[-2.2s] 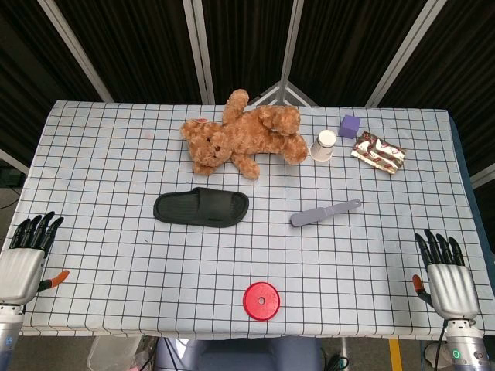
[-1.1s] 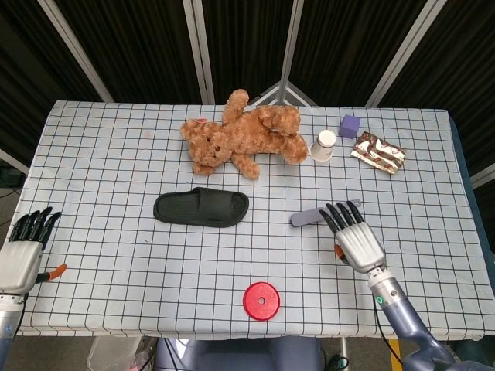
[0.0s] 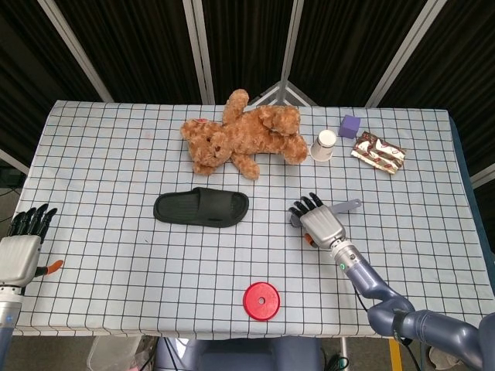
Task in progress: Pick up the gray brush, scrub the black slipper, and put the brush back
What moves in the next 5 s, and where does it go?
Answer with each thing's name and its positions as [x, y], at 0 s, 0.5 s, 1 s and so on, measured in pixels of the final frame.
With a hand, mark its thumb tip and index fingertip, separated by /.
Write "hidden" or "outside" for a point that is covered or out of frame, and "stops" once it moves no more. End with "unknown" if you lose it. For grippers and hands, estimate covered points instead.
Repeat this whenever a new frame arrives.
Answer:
gray brush: [324, 213] [324, 212] [324, 212] [324, 211] [325, 215] [320, 213] [300, 212] [277, 211] [256, 211] [242, 207] [233, 209]
left robot hand: [63, 262]/[56, 209] [60, 260]/[52, 208] [61, 262]/[53, 209] [62, 262]/[55, 209] [63, 263]/[56, 209] [85, 247]/[89, 206] [117, 240]/[127, 202] [151, 236]/[163, 199] stops
right robot hand: [306, 235]/[289, 209] [306, 230]/[293, 211] [308, 228]/[294, 210] [309, 227]/[297, 211] [306, 228]/[297, 211] [300, 226]/[290, 209] [280, 225]/[272, 206] [257, 225]/[252, 204] [235, 224]/[230, 203] [222, 217]/[217, 196] [213, 219]/[208, 199]

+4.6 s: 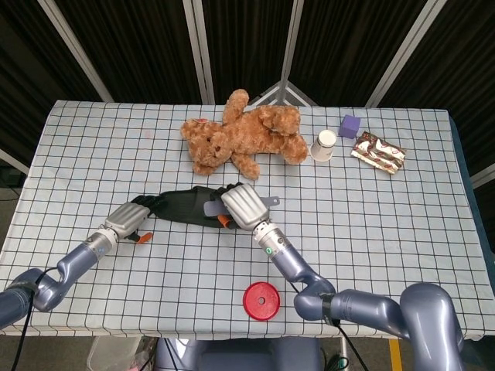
gray brush: [240, 206] [232, 209] [228, 211] [240, 203] [239, 205] [228, 214] [235, 210] [251, 201] [276, 193] [319, 208] [329, 231]
left robot hand: [152, 234]/[163, 199] [152, 234]/[164, 199] [153, 234]/[165, 199] [153, 234]/[165, 199] [154, 235]/[166, 200] [155, 236]/[167, 201] [153, 236]/[166, 201] [154, 238]/[167, 200] [151, 246]/[164, 198] [122, 257]/[129, 205] [109, 268]/[113, 216]
right robot hand: [220, 216]/[215, 195] [211, 220]/[207, 200] [207, 222]/[203, 203] [219, 212]/[215, 192] [217, 213]/[212, 195] [206, 223]/[202, 204] [214, 219]/[210, 200] [230, 208]/[226, 189] [253, 201]/[248, 180] [296, 214]/[292, 194] [307, 236]/[300, 214]

